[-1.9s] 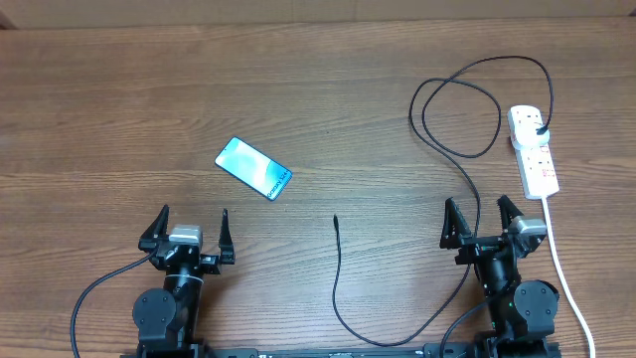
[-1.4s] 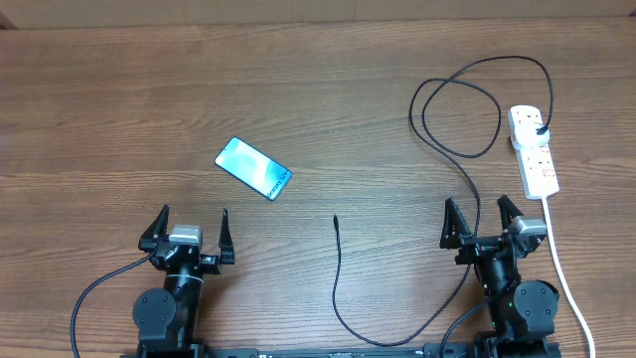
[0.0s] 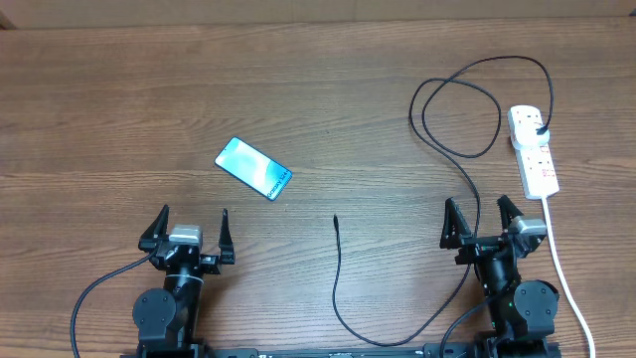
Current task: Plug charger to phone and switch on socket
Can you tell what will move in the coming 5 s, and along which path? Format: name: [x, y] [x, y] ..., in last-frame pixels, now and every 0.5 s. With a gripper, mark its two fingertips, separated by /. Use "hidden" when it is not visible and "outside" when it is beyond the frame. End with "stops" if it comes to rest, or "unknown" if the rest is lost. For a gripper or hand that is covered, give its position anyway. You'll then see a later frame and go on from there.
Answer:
robot's left gripper: [170, 208]/[224, 212] [170, 208]/[224, 212] [170, 208]/[224, 212] [170, 208]/[224, 212] [170, 208]/[224, 212] [170, 208]/[224, 211] [169, 214]/[223, 216] [154, 216]/[212, 216] [146, 200]/[206, 199] [146, 180]/[204, 173] [160, 182]/[214, 174]

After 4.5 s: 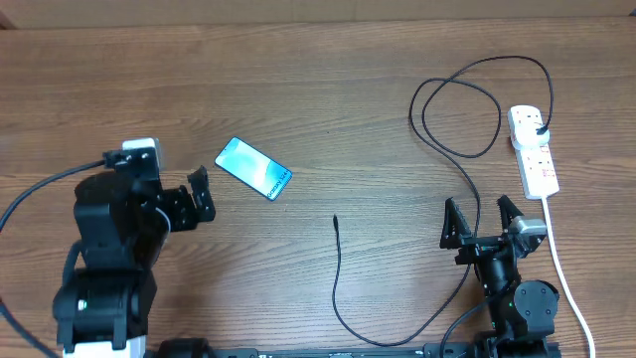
robot's left gripper: [146, 180]/[204, 173] [160, 182]/[214, 174] [173, 193]/[217, 167] [189, 170]/[232, 138] [221, 167]/[257, 131] [250, 167]/[286, 132] [250, 168]/[279, 127] [249, 178]/[277, 142] [245, 177]/[273, 143] [246, 173]/[275, 138] [246, 177]/[274, 143]

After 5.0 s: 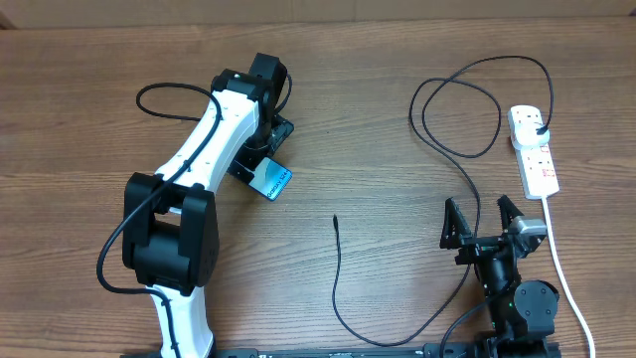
robot's left gripper: [246, 177]/[274, 143] [238, 178]/[266, 144] [237, 180]/[264, 146] [239, 185]/[266, 151] stops

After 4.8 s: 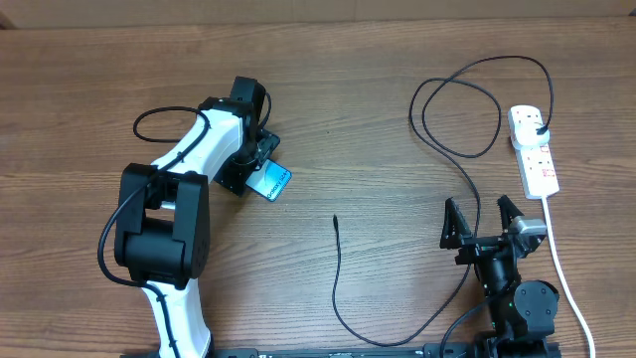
robot's left gripper: [240, 190]/[264, 155] [240, 190]/[265, 155] [239, 190]/[263, 155] [238, 195]/[262, 161] [237, 196]/[261, 162] [236, 197]/[261, 162] [236, 197]/[261, 162] [236, 197]/[261, 162] [237, 194]/[258, 164] stops

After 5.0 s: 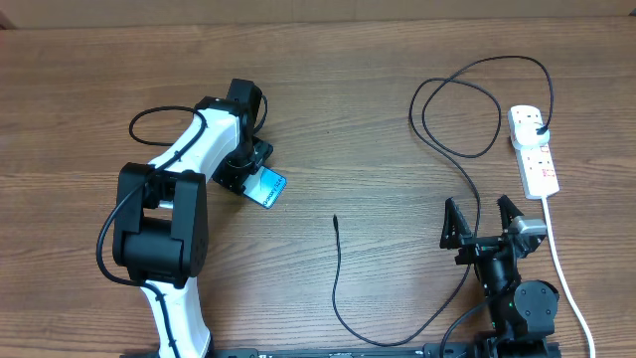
blue-screen smartphone: [248, 176] [248, 176] [248, 177] [249, 176] [259, 160] [294, 152] [326, 145] [334, 141] stops
robot's left gripper: [238, 192]/[256, 166] [238, 192]/[256, 166] [238, 192]/[256, 166] [235, 194]/[253, 169] [244, 171]/[263, 146] [288, 169]/[305, 139] [324, 158]/[336, 123] [332, 152]/[341, 114] stops

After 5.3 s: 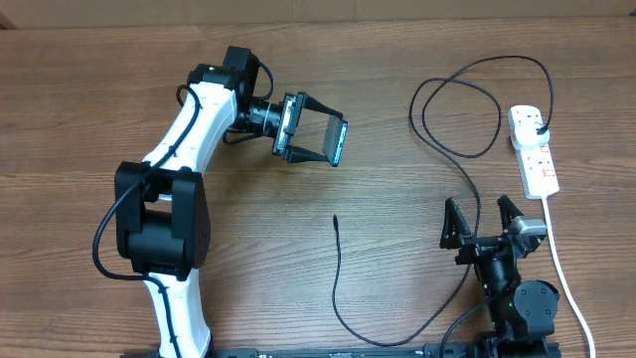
blue-screen smartphone: [336, 140] [335, 142] [334, 143] [334, 143] [334, 143] [333, 144] [325, 145] [319, 141] [317, 134] [315, 127] [345, 137]
robot's left gripper: [330, 153]/[340, 116] [329, 155]/[339, 118] [329, 155]/[339, 118] [329, 155]/[339, 118] [329, 155]/[339, 118] [328, 155]/[339, 118] [323, 157]/[335, 122] [305, 158]/[318, 126] [292, 153]/[306, 121] [310, 141]/[327, 110] [335, 150]/[353, 119]
robot's right gripper: [450, 201]/[499, 198] [450, 201]/[499, 198] [450, 201]/[499, 198] [450, 201]/[499, 198] [451, 201]/[500, 198] [456, 196]/[506, 194] [448, 165]/[497, 166] [416, 134]/[453, 141] [391, 139]/[417, 153] [379, 143]/[395, 157] [370, 151]/[392, 167]

